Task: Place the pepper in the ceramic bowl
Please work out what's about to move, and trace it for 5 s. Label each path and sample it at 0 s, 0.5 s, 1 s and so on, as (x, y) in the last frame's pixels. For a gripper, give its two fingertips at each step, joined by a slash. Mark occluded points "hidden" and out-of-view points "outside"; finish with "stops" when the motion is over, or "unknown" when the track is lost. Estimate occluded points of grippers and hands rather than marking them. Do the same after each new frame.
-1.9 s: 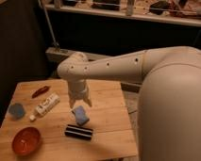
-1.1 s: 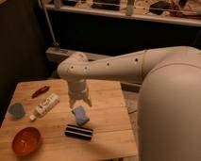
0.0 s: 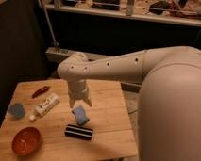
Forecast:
robot's right gripper: (71, 106)/(91, 104) (71, 106)/(91, 104) (69, 104)/(88, 100) (58, 95)/(75, 87) (49, 89)/(65, 79) (47, 85)/(64, 78) (42, 88)/(59, 86) (41, 88)/(58, 87) (41, 88)/(58, 87) (41, 87)/(58, 87) (40, 85)/(57, 86)

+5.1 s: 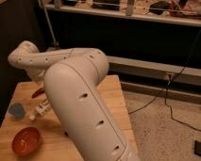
robot's right gripper: (39, 83)/(56, 85) (40, 80)/(56, 83) (35, 80)/(51, 83) (34, 81)/(49, 85) (34, 83)/(48, 87) (34, 85)/(49, 88) (34, 86)/(48, 90) (36, 88)/(47, 91) (38, 89)/(45, 91) (39, 90)/(43, 91) (41, 86)/(42, 86)

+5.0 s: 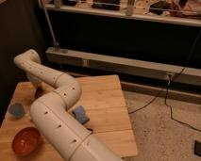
dark red chili pepper: (38, 93) (37, 89) (35, 94) (34, 102) (32, 110) (29, 121) (27, 129) (25, 134) (24, 134) (25, 134) (25, 136)
robot's right gripper: (41, 86)/(42, 86) (39, 83)/(40, 84) (36, 89)/(38, 89) (35, 96)/(37, 96) (32, 106)/(34, 105) (28, 115)/(30, 114) (26, 121)/(27, 120) (22, 126)/(23, 125) (20, 127)/(21, 126) (19, 126)/(21, 125) (17, 132)/(22, 127)

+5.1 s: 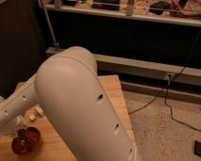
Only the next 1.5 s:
dark red chili pepper: (25, 137) (25, 137) (26, 140) (26, 142)
robot's right gripper: (15, 134)/(24, 127) (7, 142)/(30, 122) (6, 143)/(30, 122) (8, 130)/(33, 114)

